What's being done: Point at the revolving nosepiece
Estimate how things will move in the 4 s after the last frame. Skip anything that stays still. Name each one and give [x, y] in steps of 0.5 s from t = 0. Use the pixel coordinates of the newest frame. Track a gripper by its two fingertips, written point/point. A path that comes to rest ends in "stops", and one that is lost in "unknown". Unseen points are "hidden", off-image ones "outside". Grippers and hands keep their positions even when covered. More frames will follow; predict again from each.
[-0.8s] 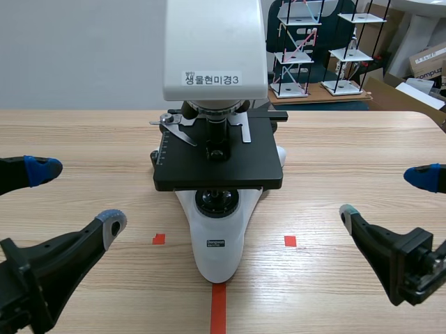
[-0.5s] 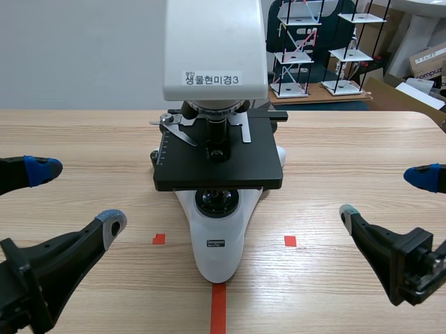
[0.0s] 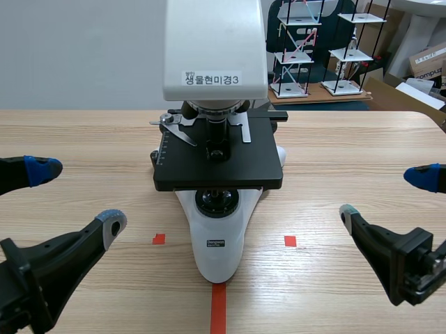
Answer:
robot's right gripper: [353, 216]/[411, 180] [353, 216]/[411, 180] [384, 194]/[384, 194] [370, 130]/[370, 130] [324, 94]/[324, 94] [309, 105]/[310, 105] stops

